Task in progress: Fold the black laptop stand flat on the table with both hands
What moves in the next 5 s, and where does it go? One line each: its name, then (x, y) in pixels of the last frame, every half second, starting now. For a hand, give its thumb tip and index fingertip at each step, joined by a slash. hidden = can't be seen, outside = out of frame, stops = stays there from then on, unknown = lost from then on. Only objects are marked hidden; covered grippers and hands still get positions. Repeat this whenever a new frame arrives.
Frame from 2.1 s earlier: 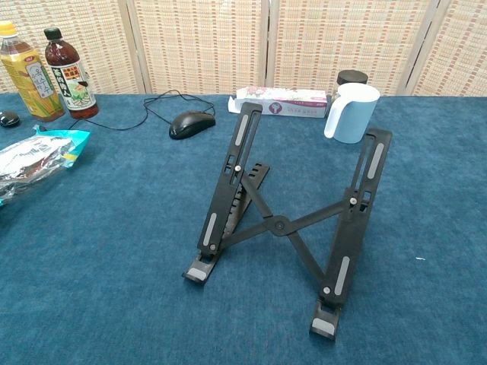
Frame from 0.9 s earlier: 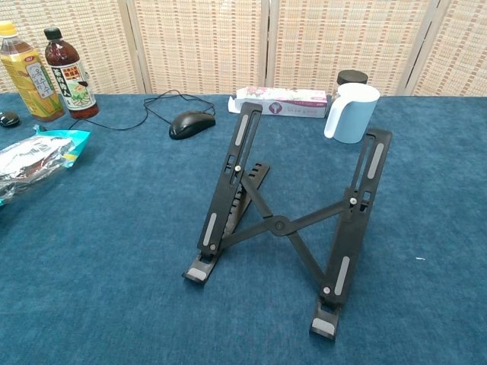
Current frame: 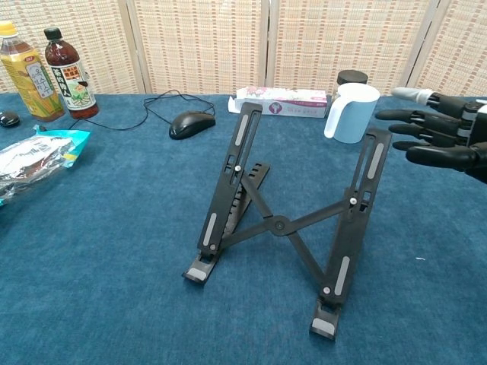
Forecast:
black laptop stand: (287, 219) (272, 220) (262, 216) (257, 223) (255, 232) (256, 234) stops
right robot hand: (407, 154)/(393, 92) (365, 135)/(344, 89) (384, 121)/(324, 58) (439, 165)/(313, 56) (475, 226)/(301, 66) (481, 232)/(317, 67) (432, 249)/(319, 113) (394, 284)/(308, 163) (382, 311)/(303, 191) (381, 324)/(302, 204) (407, 302)/(320, 185)

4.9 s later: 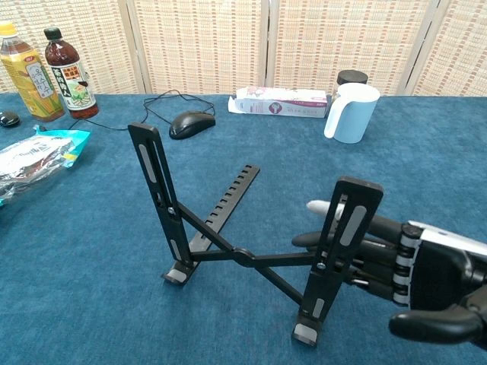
left robot hand: outside (0, 217)/(5, 167) (57, 227)/(100, 182) (115, 232)/(151, 199) (135, 249)/(173, 209) (144, 255)/(182, 214) (149, 256)/(187, 215) (148, 261)/(185, 220) (145, 259)/(181, 218) (122, 221)/(154, 176) (88, 176)/(118, 133)
right robot hand: (390, 325)/(307, 205) (478, 213)/(371, 106) (485, 68)/(421, 0) (485, 85)/(429, 6) (485, 94)/(438, 14) (485, 98)/(442, 18) (485, 100)/(447, 20) (485, 101)/(446, 21) (485, 113)/(443, 27) (464, 171)/(403, 62) (405, 239)/(327, 115)

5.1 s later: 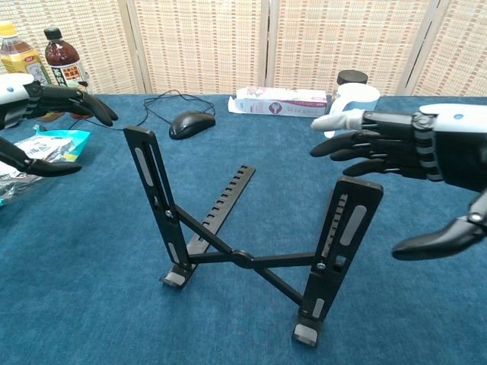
black laptop stand: (254, 238) (256, 231) (266, 225) (265, 238) (265, 239) (265, 239) (259, 236) (240, 229) (220, 227) stops
left robot hand: (81, 167)/(111, 125) (63, 158)/(94, 115) (59, 151)/(88, 107) (61, 158)/(91, 116) (60, 167)/(90, 126) (58, 175)/(90, 134) (55, 177)/(86, 136) (49, 173)/(81, 132) (55, 168)/(88, 129) (92, 194)/(137, 138) (121, 216)/(172, 149)
right robot hand: (393, 252)/(312, 125) (315, 192)/(279, 105) (399, 116)/(373, 35) (439, 170)/(384, 70) (414, 216)/(351, 123) (365, 221)/(311, 143) (335, 221)/(287, 148) (308, 201)/(267, 132) (292, 185)/(251, 115) (298, 183)/(251, 110) (298, 191)/(247, 118)

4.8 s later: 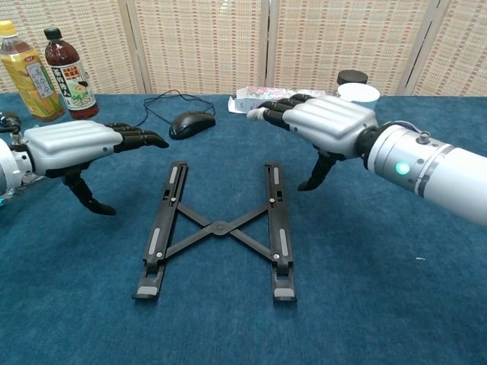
black laptop stand: (220, 227) (220, 227) (220, 227) (219, 227) (210, 227) (205, 226) (203, 224) (203, 229) stops
left robot hand: (115, 213)/(167, 146) (132, 223)/(180, 155) (143, 230)/(189, 162) (146, 231)/(193, 164) (146, 232)/(194, 166) (152, 232)/(202, 166) (161, 233)/(212, 166) (141, 220)/(187, 151) (93, 199)/(133, 125) (77, 187)/(112, 109) (70, 185)/(102, 107)
right robot hand: (298, 189)/(247, 116) (299, 196)/(248, 123) (298, 205)/(246, 133) (288, 213)/(237, 143) (276, 215)/(223, 143) (259, 210)/(207, 137) (244, 207)/(194, 131) (251, 204)/(192, 132) (275, 207)/(190, 152) (264, 238)/(164, 206) (250, 248)/(153, 224)

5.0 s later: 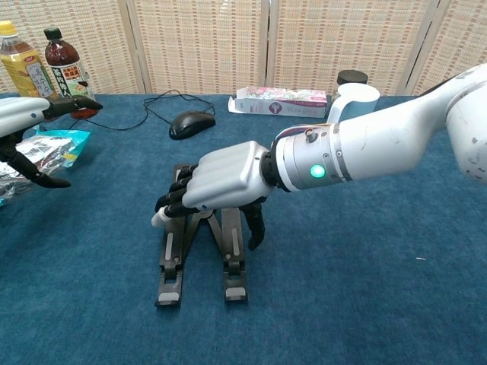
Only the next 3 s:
left robot hand: (70, 185)/(102, 107) (69, 186)/(100, 108) (69, 186)/(100, 108) (68, 186)/(100, 109) (71, 187)/(103, 109) (60, 181)/(92, 102) (41, 172)/(72, 91)
right robot hand: (250, 248)/(153, 224) (246, 252)/(149, 231) (245, 255)/(151, 234) (235, 252)/(142, 227) (228, 241)/(136, 210) (252, 210)/(169, 159) (297, 173)/(225, 99)

